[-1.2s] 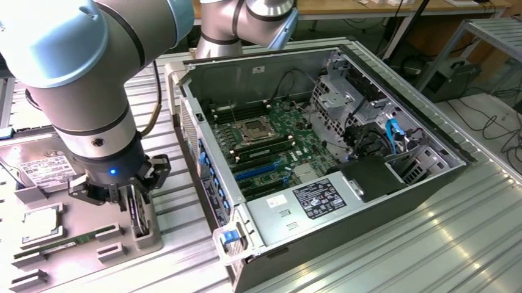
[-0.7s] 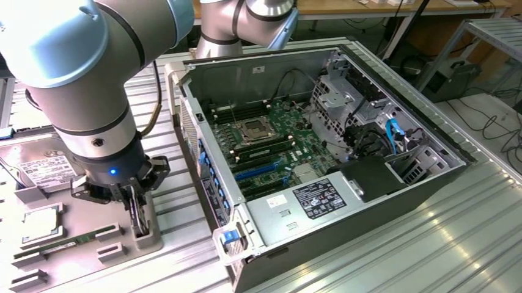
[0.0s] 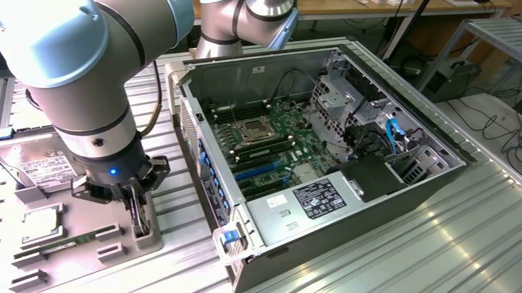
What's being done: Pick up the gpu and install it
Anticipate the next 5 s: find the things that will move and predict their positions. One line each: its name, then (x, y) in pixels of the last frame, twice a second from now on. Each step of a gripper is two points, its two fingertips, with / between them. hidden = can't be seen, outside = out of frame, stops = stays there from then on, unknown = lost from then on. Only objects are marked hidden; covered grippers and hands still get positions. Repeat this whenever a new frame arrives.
black graphics card: (136, 204) (136, 204) (136, 203) (135, 201) (134, 198) (132, 195) (130, 191) (128, 186) (126, 180) (124, 175) (123, 172)
gripper: (142, 202)/(131, 205) (142, 202)/(131, 205) (142, 202)/(131, 205) (141, 200)/(130, 203) (139, 196)/(128, 199) (138, 192)/(126, 195) (136, 187)/(124, 190) (134, 181)/(122, 185) (132, 176)/(119, 179) (130, 171)/(117, 174) (130, 170)/(117, 173)

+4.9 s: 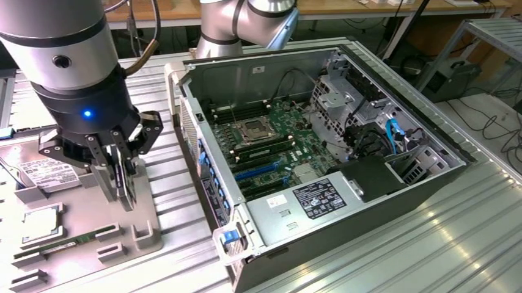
black graphics card: (123, 173) (121, 168) (118, 162) (115, 155) (112, 147) (107, 136) (102, 124) (98, 112) (90, 90) (84, 76) (81, 68)
gripper: (130, 170)/(117, 174) (129, 166)/(115, 169) (126, 159)/(112, 162) (123, 150)/(108, 154) (120, 142)/(105, 145) (116, 132)/(101, 135) (112, 121)/(95, 124) (107, 107)/(90, 110) (99, 83)/(80, 86) (92, 65)/(72, 67) (93, 62)/(72, 65)

